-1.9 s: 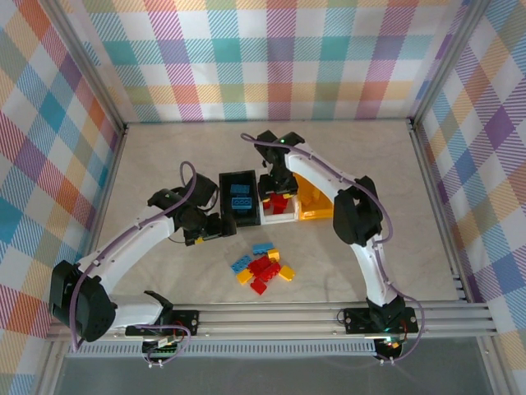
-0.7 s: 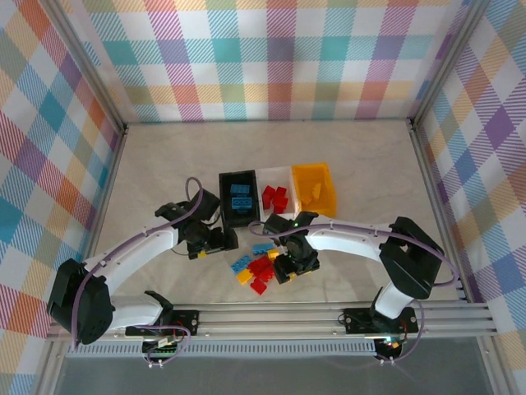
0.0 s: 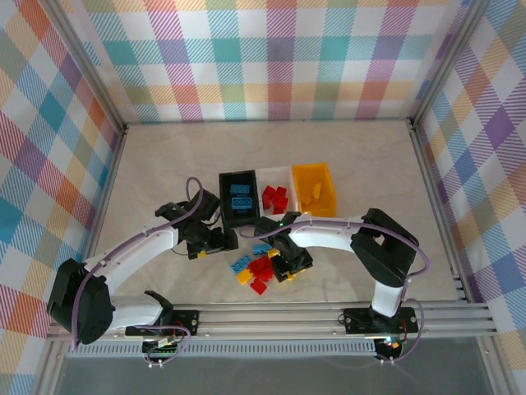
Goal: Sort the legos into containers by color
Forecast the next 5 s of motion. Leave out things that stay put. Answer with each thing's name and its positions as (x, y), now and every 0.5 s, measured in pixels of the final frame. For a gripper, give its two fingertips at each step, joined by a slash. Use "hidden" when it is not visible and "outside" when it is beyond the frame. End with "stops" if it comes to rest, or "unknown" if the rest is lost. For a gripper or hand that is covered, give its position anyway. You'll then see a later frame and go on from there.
yellow lego brick: (286, 272) (290, 272) hidden hidden (311, 184) (309, 193) (311, 198) hidden hidden hidden (311, 204)
robot's left gripper: (207, 254)/(232, 248) (208, 254)/(233, 248) (210, 249)/(236, 244) (212, 244)/(237, 239) (210, 244)/(236, 238) (208, 248)/(233, 243) (206, 249)/(232, 244) (206, 249)/(232, 244) (206, 249)/(232, 244) (206, 250)/(232, 245) (201, 261)/(226, 254)
robot's right gripper: (285, 278)/(299, 271) (287, 275)/(295, 270) (285, 262)/(294, 258) (294, 205)/(305, 205) (302, 176)/(312, 177) (300, 190)/(309, 192) (302, 196)/(311, 198) (303, 197)/(314, 200) (306, 185)/(317, 188) (298, 218)/(313, 220) (272, 265)/(291, 260)

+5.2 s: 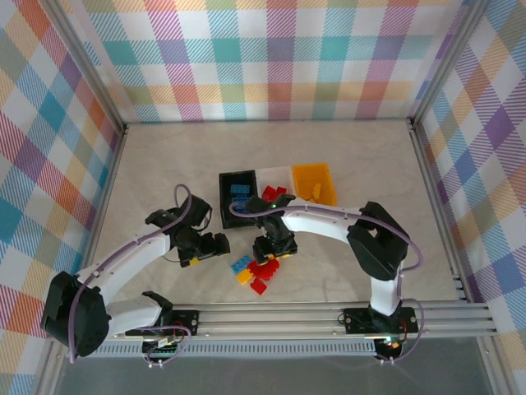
yellow lego brick: (274, 255) (278, 252) (302, 274) (326, 296) (335, 306) (335, 308) (333, 306) (321, 287) (312, 216) hidden hidden
robot's left gripper: (199, 261)/(224, 253) (199, 260)/(224, 252) (199, 261)/(224, 252) (199, 260)/(224, 252) (202, 262)/(228, 254) (203, 260)/(228, 252) (203, 260)/(228, 251) (203, 260)/(228, 251) (207, 262)/(232, 256) (210, 269)/(235, 266) (239, 243)/(262, 245)
robot's right gripper: (264, 262)/(282, 256) (268, 249)/(282, 246) (276, 249)/(287, 247) (292, 255)/(318, 251) (327, 312)/(354, 308) (331, 312)/(351, 312) (327, 305)/(342, 304) (322, 297)/(333, 295) (298, 212)/(309, 213) (303, 182)/(318, 182) (308, 210)/(326, 211)

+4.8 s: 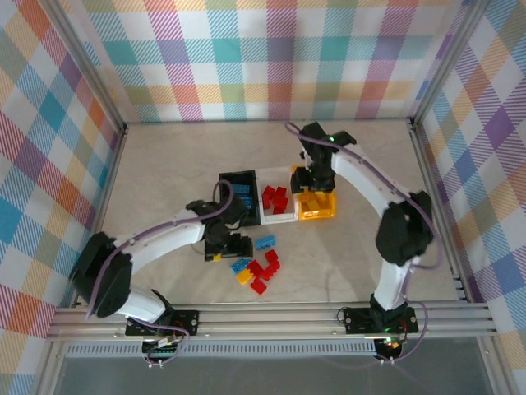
blue lego brick: (265, 242) (265, 242) (265, 245) (262, 238) (245, 213) (236, 203) (235, 207) stops
red lego brick: (271, 256) (271, 256) (271, 256) (273, 257) (274, 257) (274, 257) (274, 257) (275, 238) (276, 206) (278, 183) (279, 193)
robot's left gripper: (221, 259)/(246, 257) (251, 239)/(272, 243) (262, 244)/(276, 248) (262, 241)/(268, 243) (237, 194)/(244, 195) (231, 194)/(249, 196) (199, 223)/(221, 221) (193, 236)/(216, 233) (200, 240)/(223, 240) (232, 250)/(254, 256) (260, 256)/(278, 266)
robot's right gripper: (299, 192)/(316, 192) (313, 220)/(332, 223) (314, 224)/(332, 227) (309, 228)/(328, 230) (301, 250)/(319, 250) (283, 268)/(303, 264) (262, 263)/(281, 257) (269, 259)/(283, 254) (268, 239)/(278, 236) (271, 185)/(281, 184) (270, 193)/(285, 191)

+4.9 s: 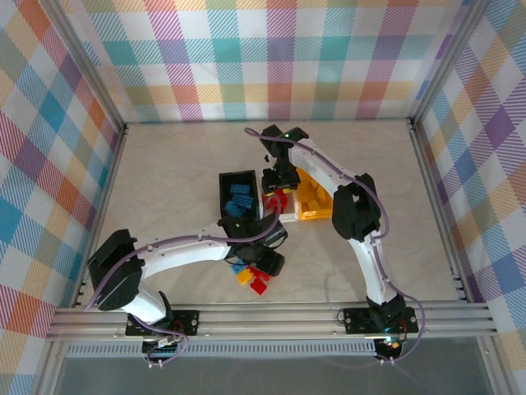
long red lego brick: (271, 270) (271, 270) (274, 270) (270, 196) (269, 192) (268, 190) stops
red lego brick: (256, 268) (256, 268) (256, 268) (256, 268) (256, 268) (256, 269) (256, 270) (257, 271) (271, 223) (277, 198) (278, 188)
robot's left gripper: (257, 257)/(275, 267) (268, 264)/(282, 273) (277, 265)/(281, 269) (285, 189)/(290, 192) (269, 189)/(281, 195) (226, 173)/(247, 177) (194, 222)/(217, 222) (191, 227)/(214, 227) (191, 227)/(214, 227) (212, 245)/(235, 250) (205, 246)/(229, 247)
robot's right gripper: (271, 194)/(284, 192) (286, 167)/(306, 166) (304, 185)/(325, 187) (329, 209)/(350, 214) (312, 221)/(332, 224) (266, 265)/(284, 259) (244, 269)/(259, 262) (250, 270)/(260, 265) (264, 242)/(273, 239) (269, 184)/(278, 183) (268, 182)/(284, 180)

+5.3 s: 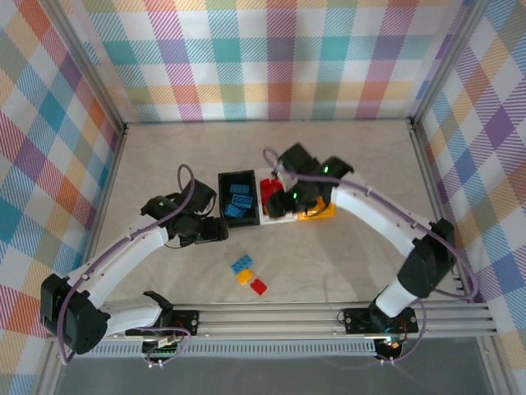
blue lego brick: (242, 264) (242, 264) (242, 264) (242, 264) (242, 264) (242, 264) (242, 264) (240, 268) (237, 249) (236, 214) (232, 197)
red lego brick: (258, 286) hidden hidden hidden hidden (277, 193) stops
robot's left gripper: (198, 238)/(221, 234) (191, 236)/(213, 227) (193, 237)/(215, 228) (193, 238)/(215, 229) (206, 250)/(229, 248) (224, 266)/(249, 266) (234, 263)/(259, 262) (235, 263)/(248, 264) (234, 258)/(243, 259) (234, 206)/(244, 206) (227, 187)/(243, 187)
robot's right gripper: (272, 213)/(290, 207) (264, 290)/(280, 277) (252, 297)/(267, 284) (259, 284)/(267, 277) (272, 189)/(282, 187) (266, 191)/(284, 187) (288, 209)/(307, 207) (290, 209)/(310, 208) (289, 216)/(309, 214) (291, 216)/(311, 215) (276, 272)/(295, 263)

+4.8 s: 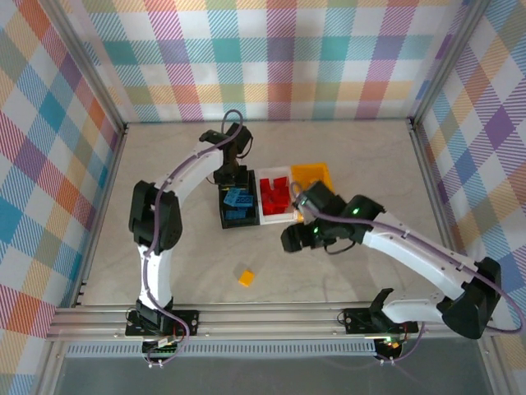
yellow lego brick: (246, 278) (245, 278) (244, 277) (243, 276) (243, 276) hidden hidden (307, 187) stops
robot's left gripper: (230, 188)/(241, 188) (224, 182)/(244, 181) (190, 193)/(214, 189) (189, 199)/(213, 194) (186, 203)/(211, 197) (186, 206)/(211, 200) (182, 202)/(208, 194) (170, 205)/(200, 195) (146, 211)/(175, 200) (152, 210)/(180, 203) (168, 198)/(195, 196)
robot's right gripper: (286, 245)/(306, 240) (249, 288)/(266, 275) (233, 286)/(250, 271) (239, 280)/(252, 268) (236, 284)/(251, 269) (244, 276)/(253, 267) (289, 207)/(302, 203) (294, 183)/(316, 179) (328, 182)/(356, 180) (332, 193)/(358, 187) (340, 192)/(367, 189)

